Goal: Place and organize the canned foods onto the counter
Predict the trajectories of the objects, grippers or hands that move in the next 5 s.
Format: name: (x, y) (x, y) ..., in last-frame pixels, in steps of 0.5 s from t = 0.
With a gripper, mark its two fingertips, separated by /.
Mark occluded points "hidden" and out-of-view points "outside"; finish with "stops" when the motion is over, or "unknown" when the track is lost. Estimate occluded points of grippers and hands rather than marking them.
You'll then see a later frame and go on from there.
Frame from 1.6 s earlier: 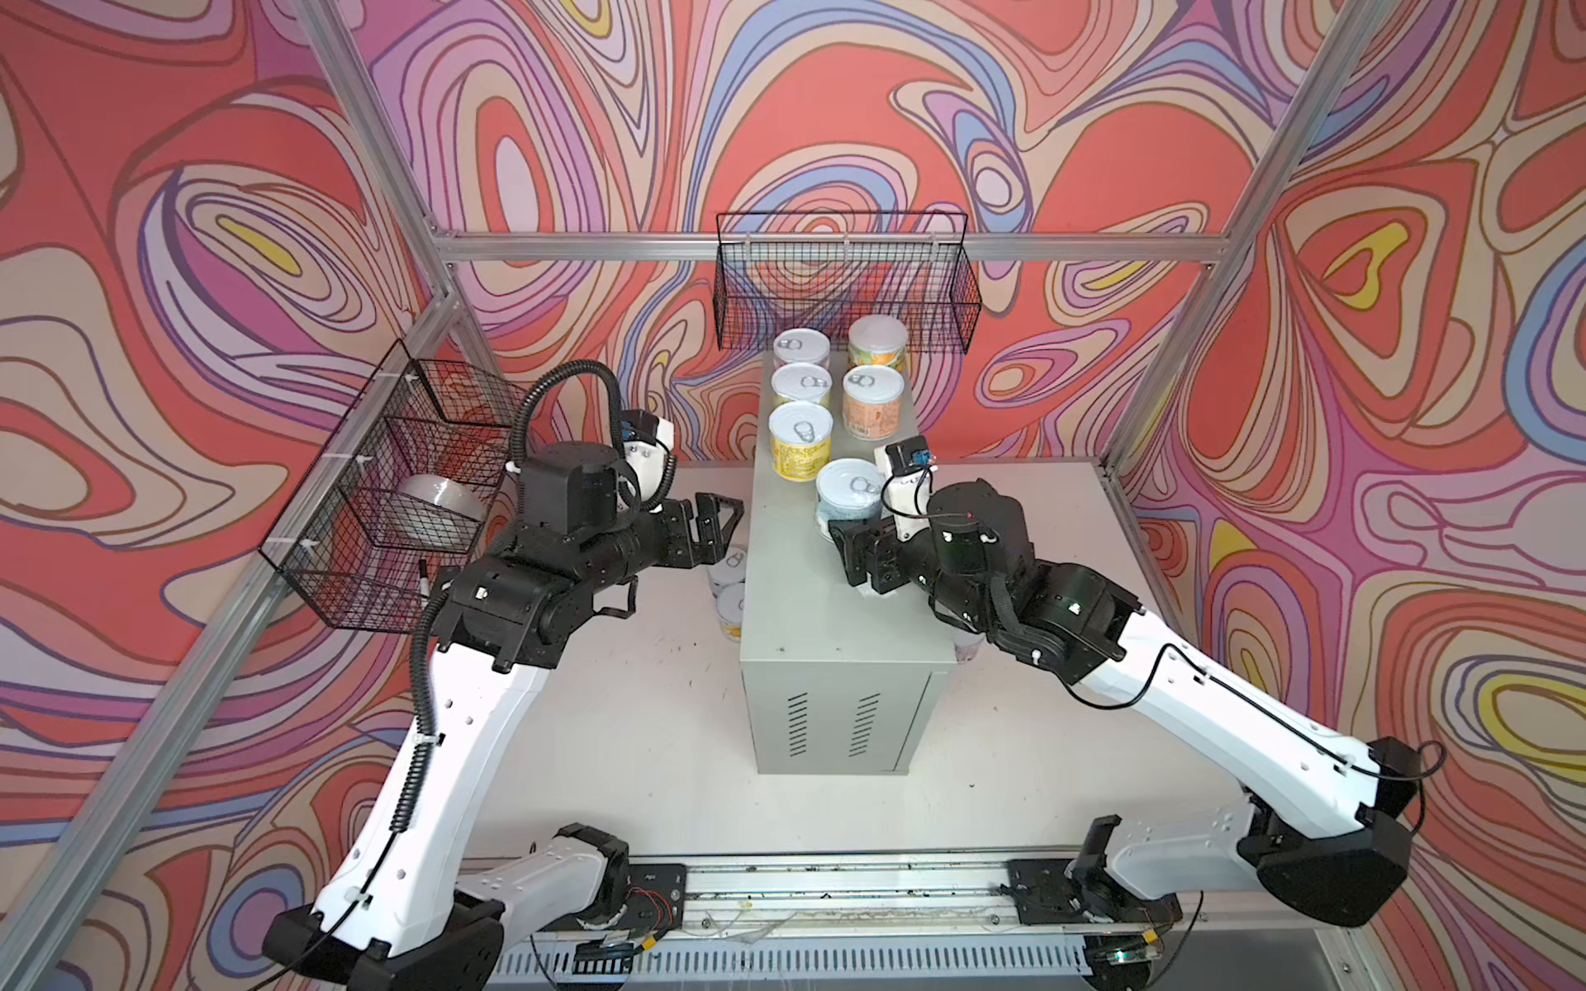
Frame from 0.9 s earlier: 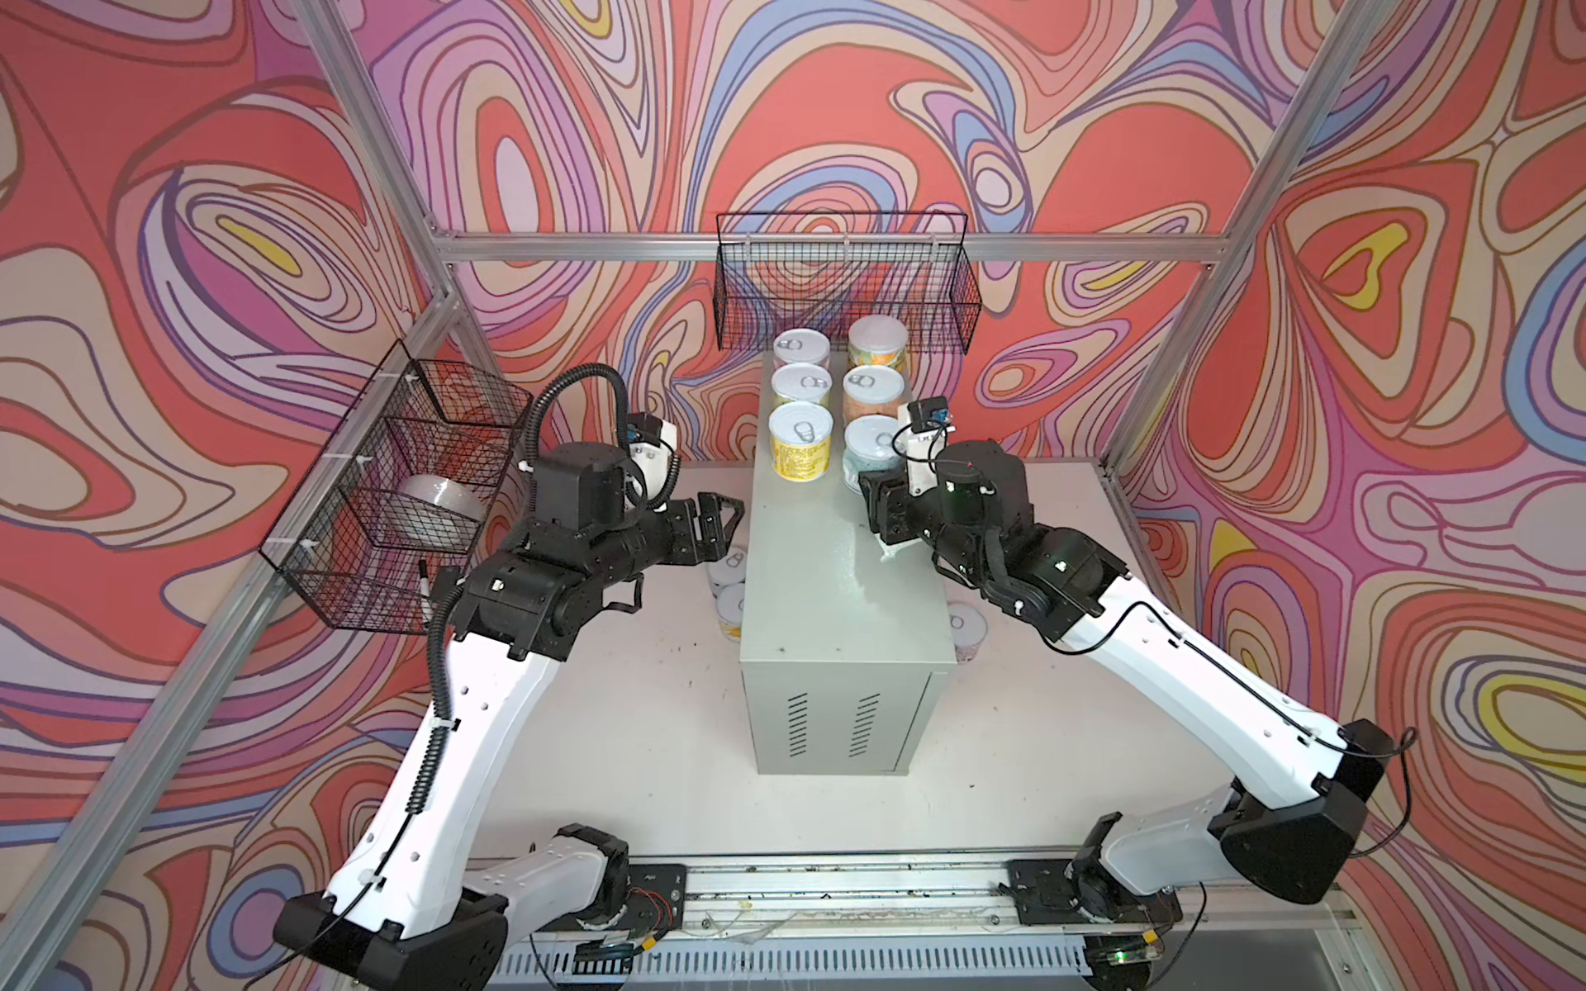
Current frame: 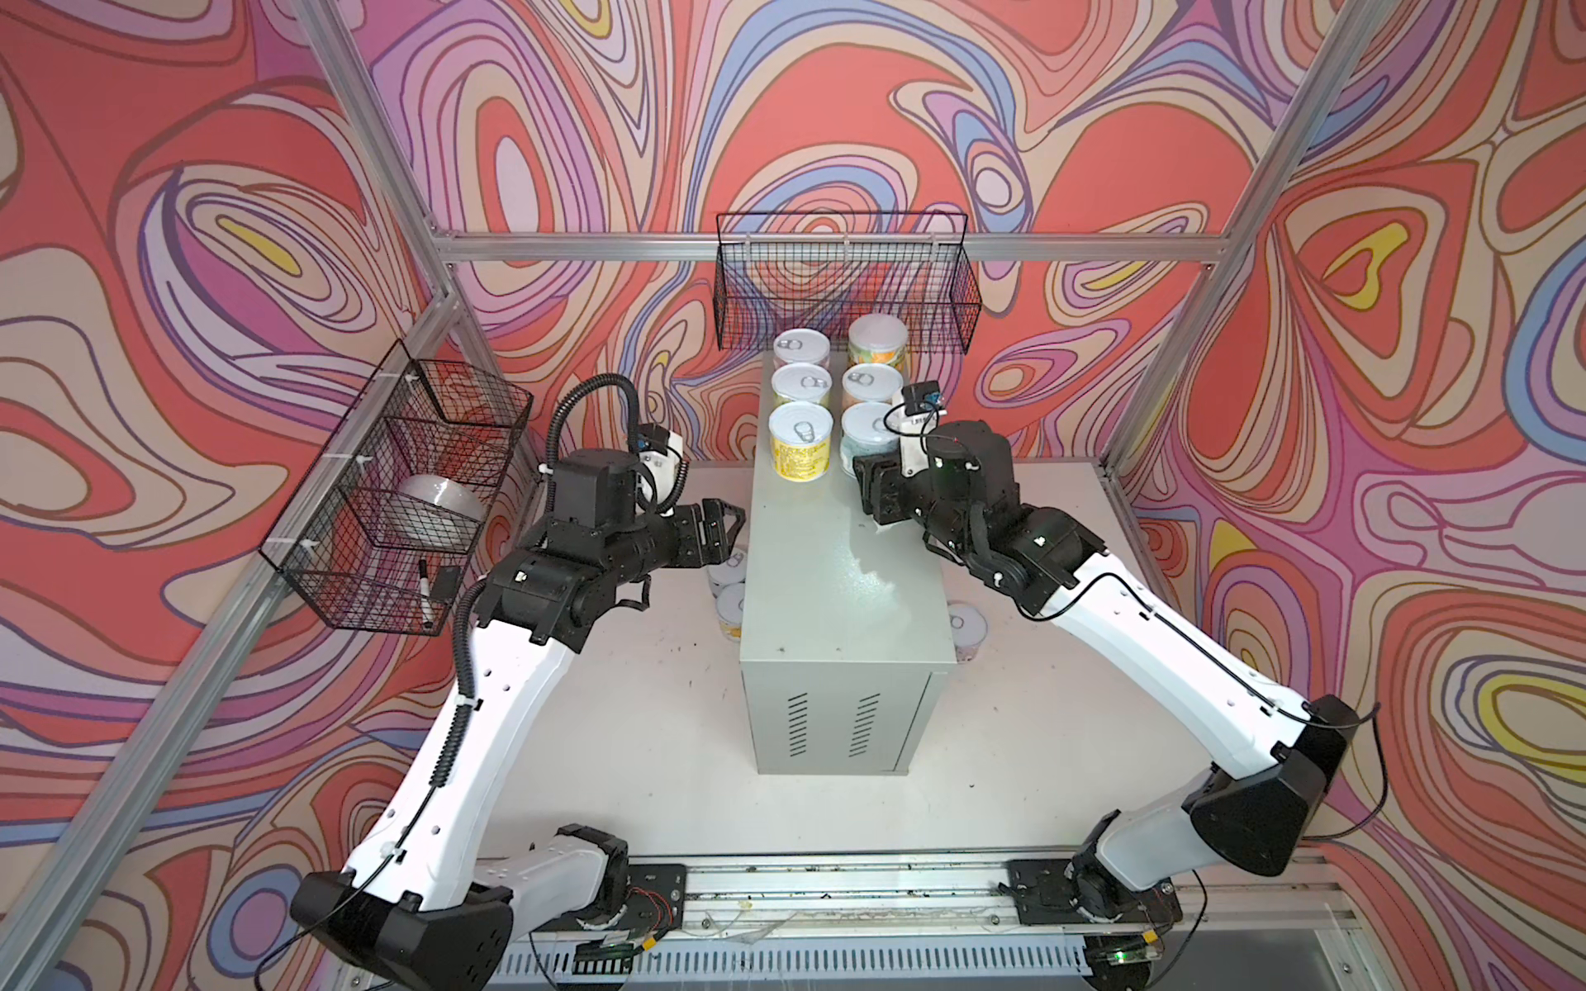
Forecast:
pink can: (961, 632) (961, 632) (961, 632) (961, 632) (961, 632) (961, 632) (961, 632) (961, 632) (961, 632) (961, 632) (979, 604)
robot's left gripper: (690, 517)/(742, 516) (689, 516)/(742, 513) (671, 548)/(727, 546) (668, 595)/(720, 589) (683, 627)/(735, 618) (700, 625)/(750, 618) stops
robot's right gripper: (856, 460)/(898, 452) (854, 453)/(904, 445) (969, 432)/(1031, 428) (961, 536)/(1025, 537) (957, 594)/(1018, 601) (955, 590)/(1012, 603) (941, 614)/(995, 625) (932, 623)/(983, 632) (931, 623)/(977, 631) (933, 622)/(975, 630) (956, 599)/(1001, 606)

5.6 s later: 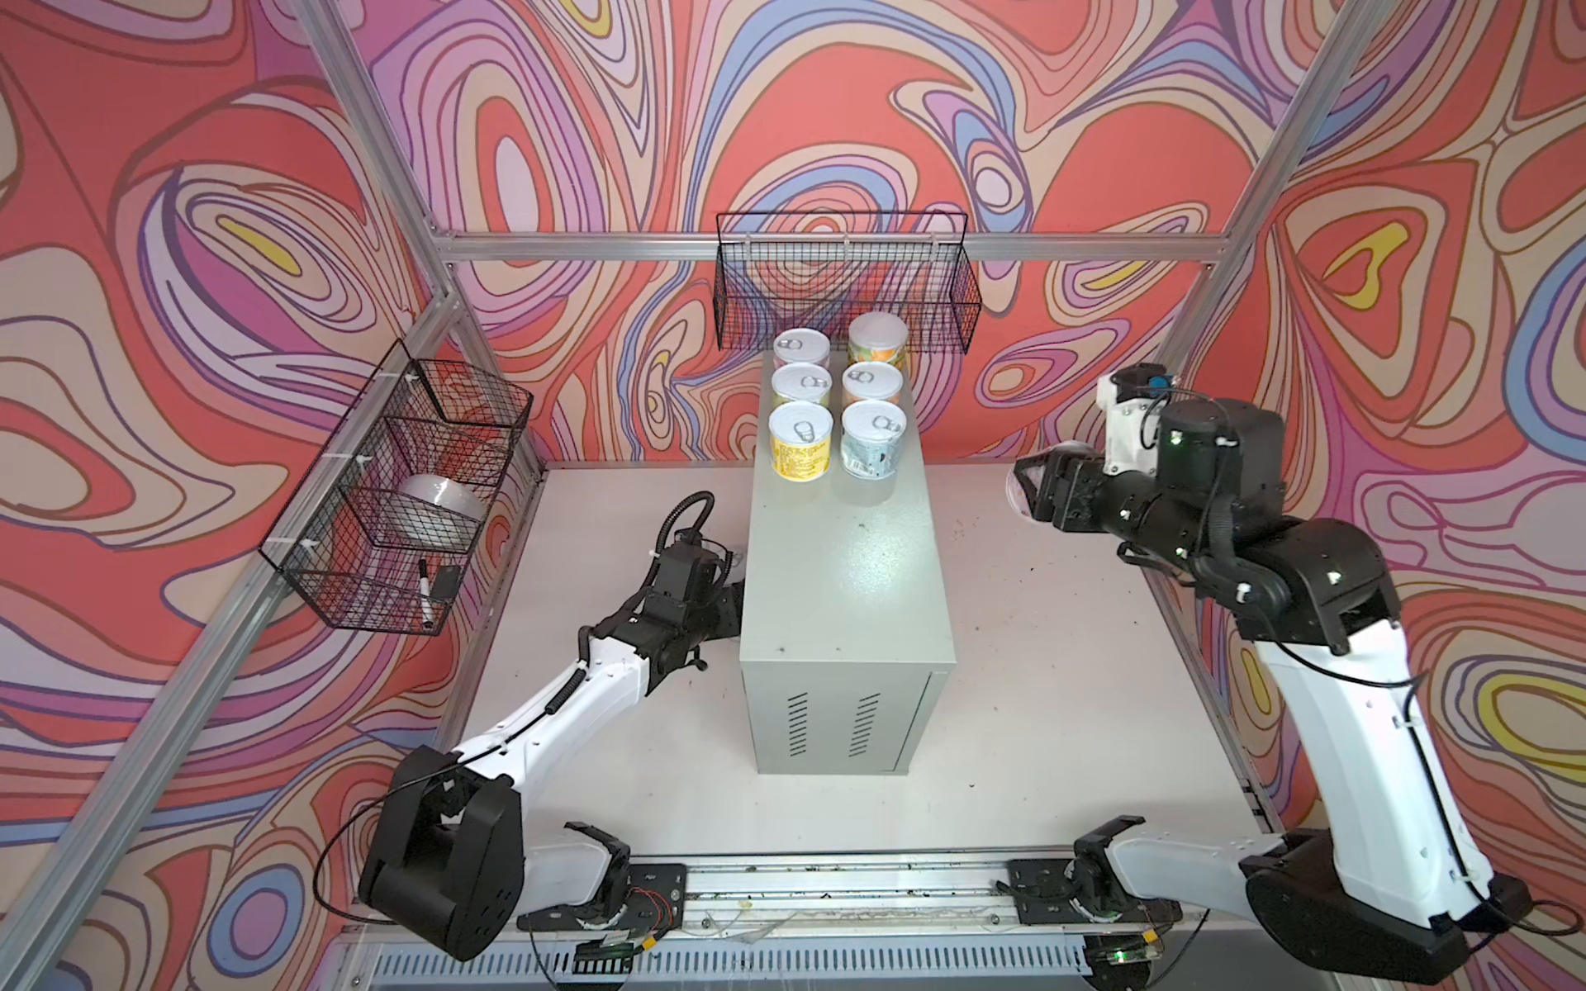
pink can: (1046, 486) (1016, 448) (867, 474) (836, 494) (823, 500) (823, 500) (823, 500) (823, 500) (823, 500) (818, 493) (803, 488)
robot's left gripper: (701, 607)/(751, 600) (699, 600)/(749, 592) (692, 597)/(744, 590) (688, 594)/(741, 587) (686, 592)/(739, 585) (685, 591)/(738, 584) (684, 588)/(737, 581) (661, 577)/(716, 570) (637, 548)/(695, 538) stops
robot's right gripper: (1019, 467)/(1074, 469) (983, 435)/(1036, 427) (838, 465)/(888, 441) (796, 489)/(846, 463) (791, 498)/(839, 474) (778, 488)/(838, 461) (817, 470)/(874, 447) (856, 509)/(880, 498) (845, 520)/(869, 510) (821, 525)/(845, 514) (808, 521)/(831, 510)

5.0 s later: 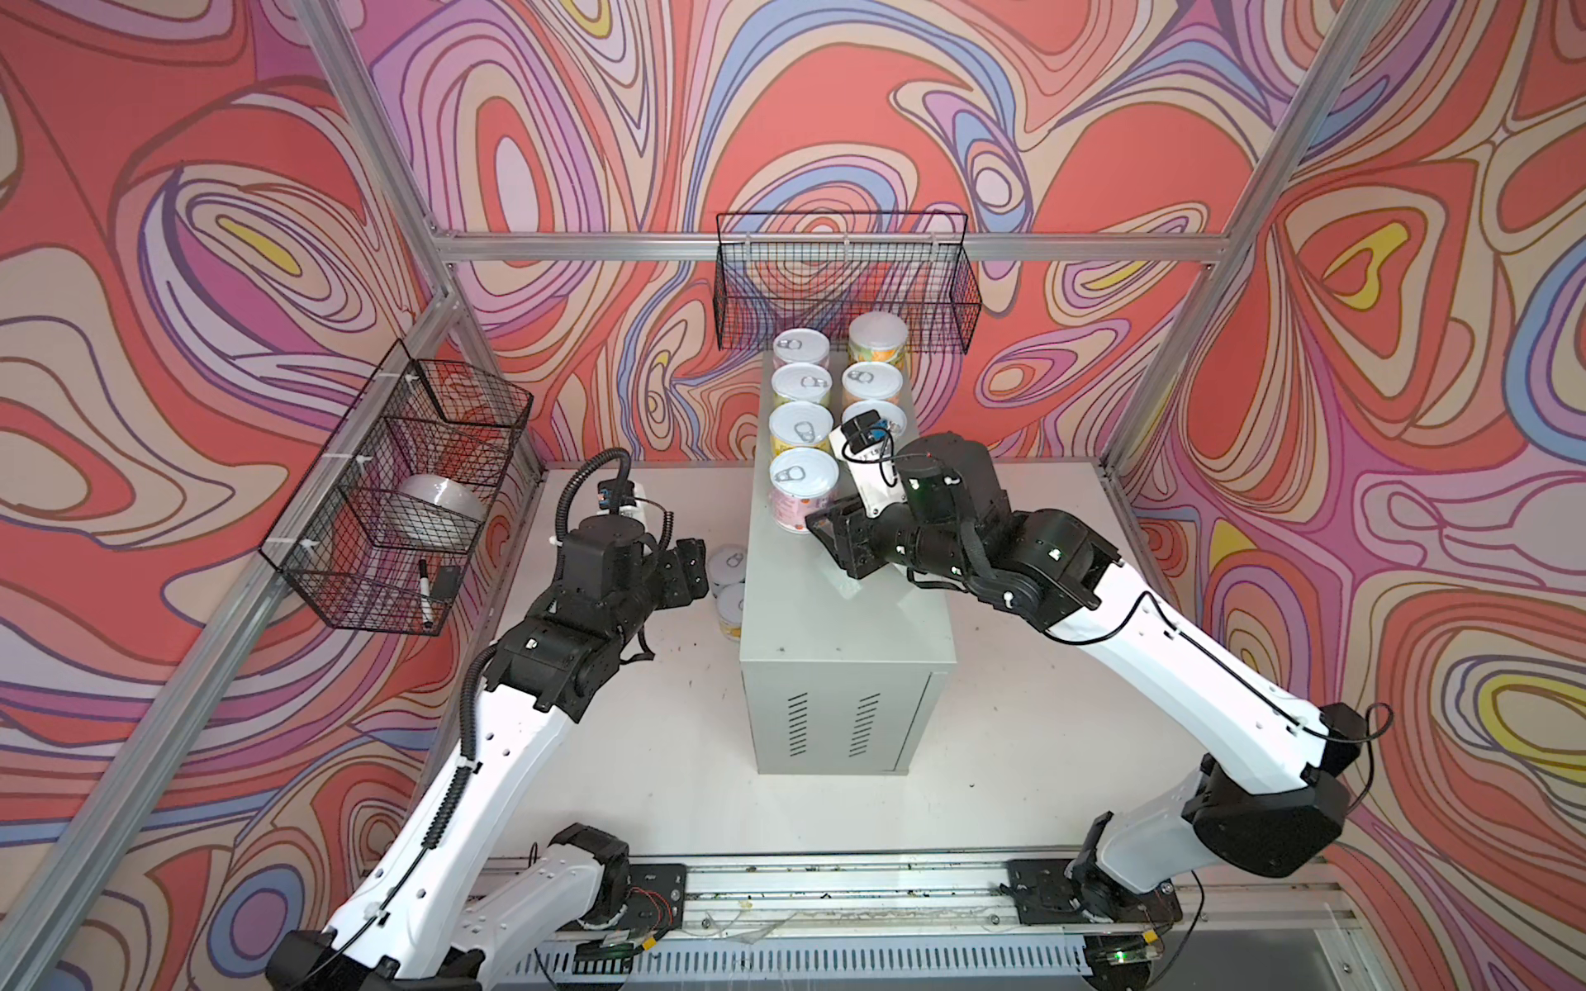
robot's left gripper: (644, 554)/(701, 546) (649, 559)/(706, 551) (653, 583)/(708, 574) (672, 615)/(726, 603) (701, 615)/(751, 604) (701, 620)/(749, 609) (651, 619)/(700, 601) (654, 620)/(706, 601) (683, 617)/(733, 604) (691, 617)/(732, 608) (680, 624)/(722, 616)
robot's right gripper: (808, 521)/(831, 510) (809, 510)/(835, 498) (945, 484)/(987, 476) (962, 511)/(1006, 520) (958, 508)/(999, 518) (957, 508)/(998, 517) (954, 506)/(994, 515) (953, 509)/(993, 519) (952, 512)/(992, 521) (950, 518)/(991, 527) (946, 534)/(986, 543)

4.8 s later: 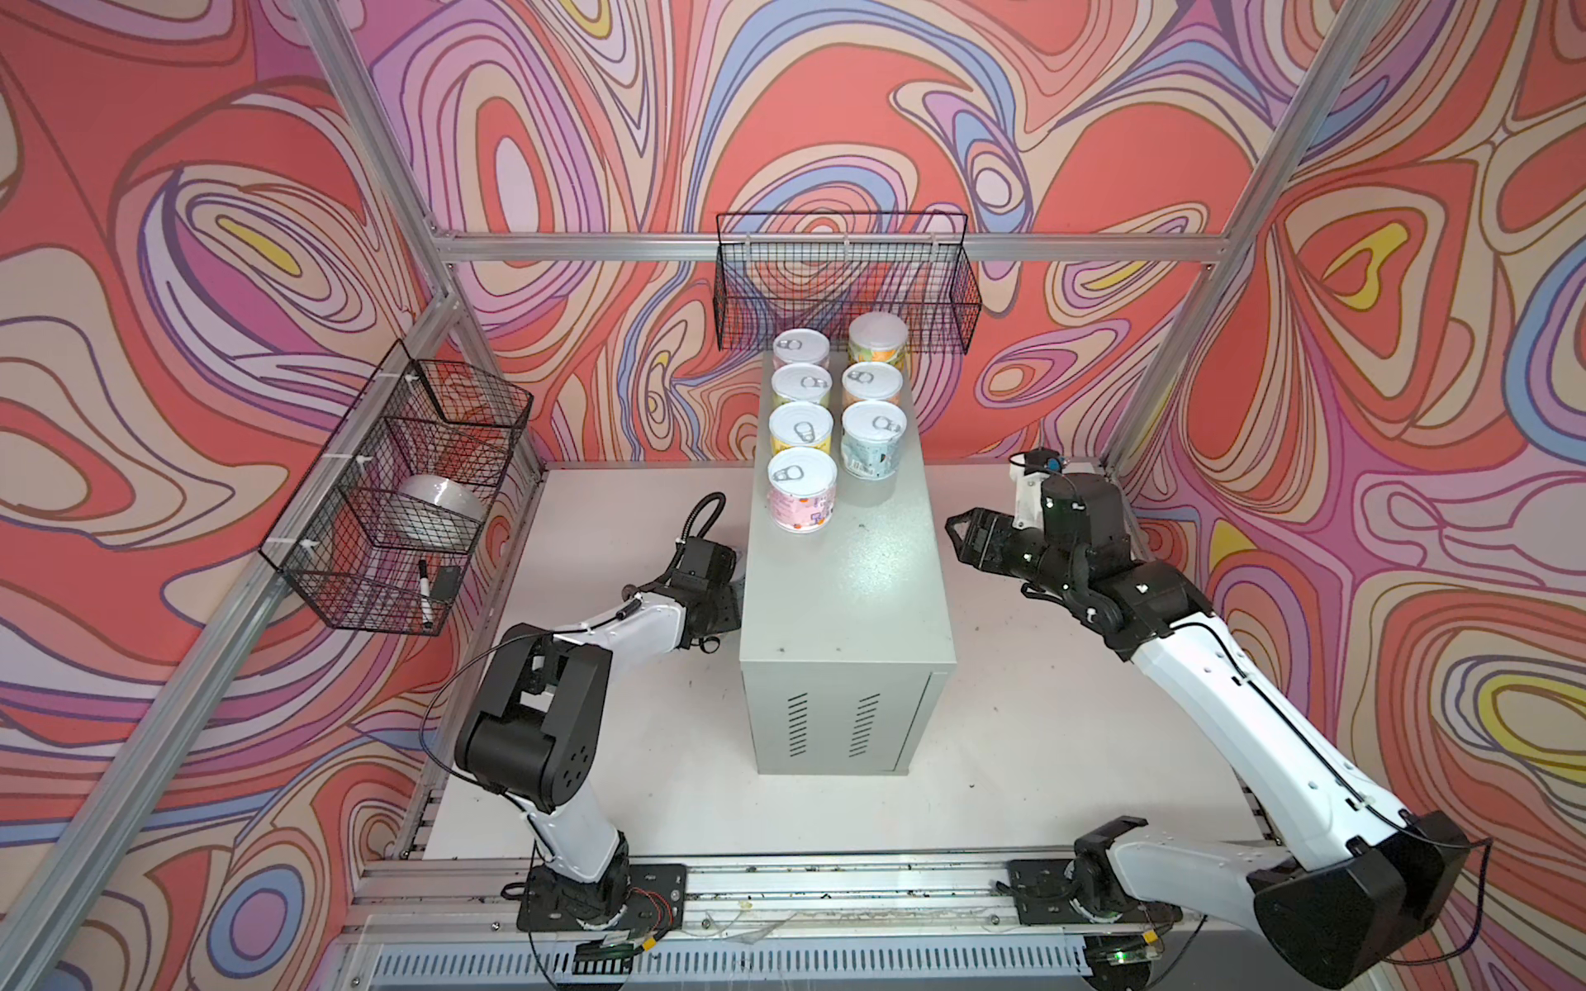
robot's left gripper: (688, 617)/(727, 609) (656, 615)/(702, 605) (597, 560)/(657, 555) (625, 520)/(685, 533) (773, 525)/(825, 558) (858, 534)/(907, 572) (858, 534)/(906, 572) (852, 511)/(919, 563) (817, 461)/(893, 515) (682, 497)/(768, 535) (656, 514)/(735, 529)
robot's right gripper: (948, 523)/(988, 531) (949, 535)/(989, 543) (957, 531)/(998, 539) (961, 529)/(1002, 537) (974, 526)/(1016, 534) (990, 529)/(1034, 537) (983, 529)/(1026, 537) (975, 518)/(1015, 524) (974, 502)/(1014, 500) (946, 529)/(984, 506) (868, 552)/(922, 518)

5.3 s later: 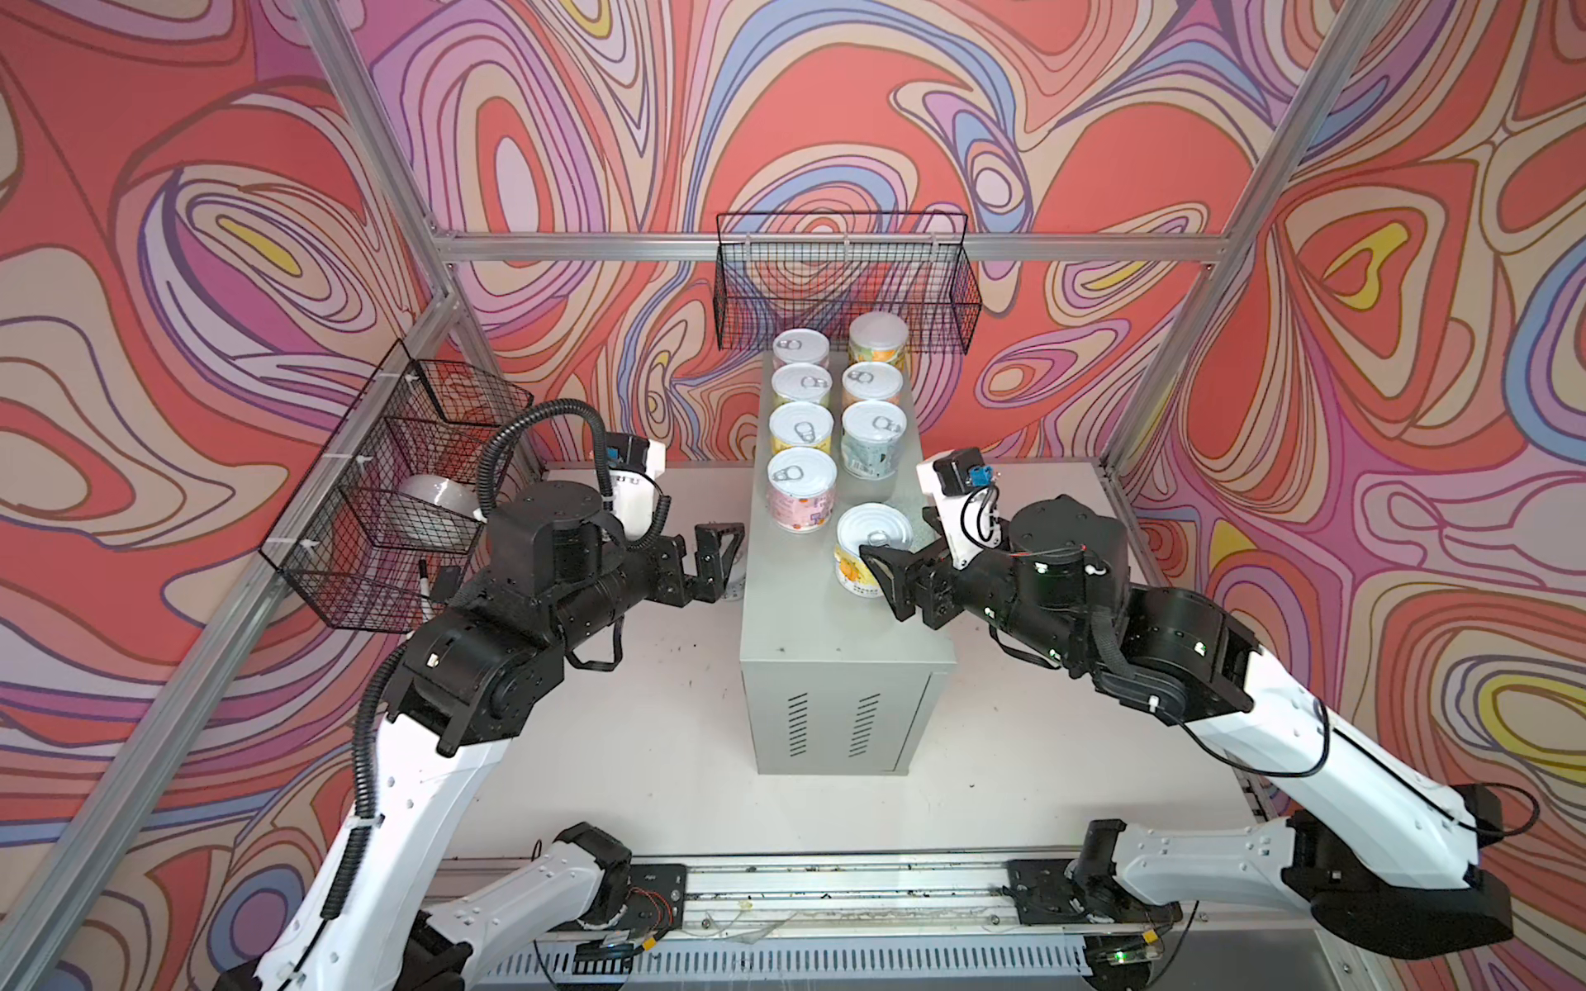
yellow and orange can: (872, 550) (872, 548) (876, 530) (876, 510) (882, 495) stops
robot's left gripper: (666, 518)/(740, 530) (675, 522)/(746, 533) (680, 524)/(750, 535) (691, 518)/(759, 527) (695, 510)/(761, 517) (699, 507)/(765, 513) (698, 505)/(765, 512) (624, 508)/(703, 511) (610, 577)/(674, 560) (624, 589)/(679, 565) (629, 583)/(680, 559)
robot's right gripper: (862, 551)/(920, 517) (852, 564)/(911, 527) (864, 551)/(912, 525) (866, 527)/(913, 507) (867, 512)/(913, 495) (860, 507)/(903, 491) (850, 509)/(906, 490) (964, 483)/(1032, 467) (984, 500)/(1045, 510) (928, 532)/(978, 546) (907, 558)/(951, 574)

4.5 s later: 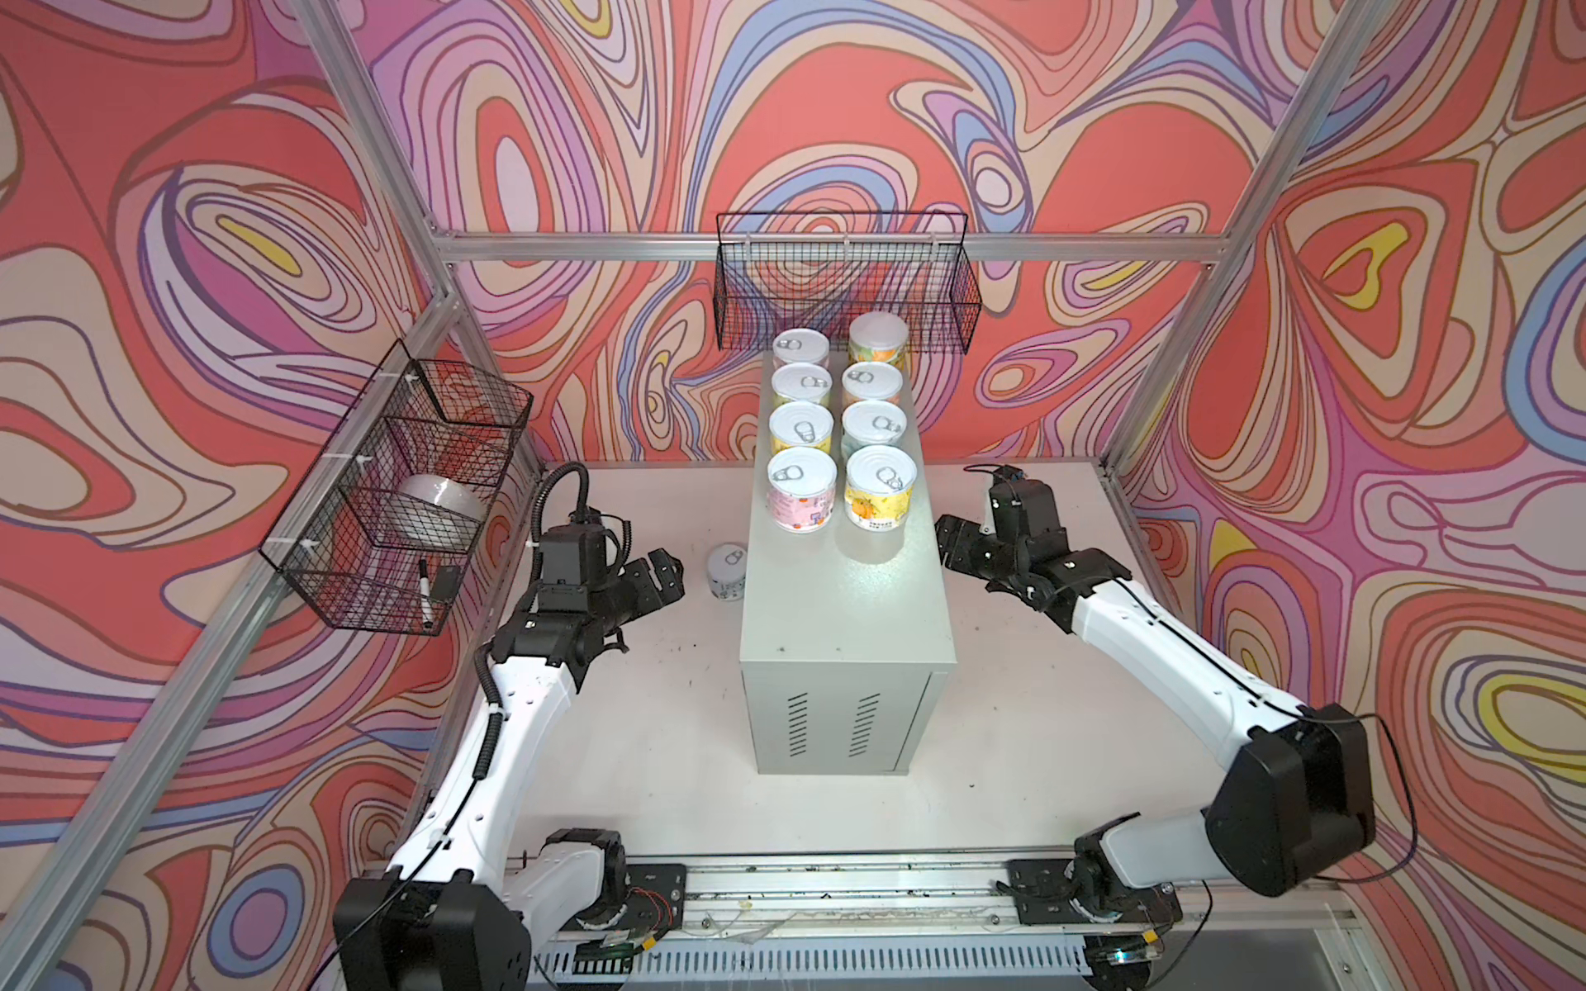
pale grey-green can: hidden hidden hidden hidden (947, 622) (947, 622) hidden hidden hidden (985, 589) (1038, 499)
robot's left gripper: (625, 590)/(679, 566) (630, 583)/(680, 559) (633, 583)/(682, 560) (634, 584)/(682, 561) (634, 583)/(682, 561) (639, 581)/(687, 559) (663, 587)/(712, 569) stops
robot's right gripper: (927, 534)/(976, 548) (906, 560)/(950, 577) (899, 574)/(942, 591) (908, 585)/(950, 602) (942, 598)/(991, 615) (930, 593)/(982, 608) (919, 613)/(969, 625) (923, 612)/(967, 623) (926, 610)/(969, 621) (968, 573)/(1017, 581) (1025, 475)/(1088, 478)

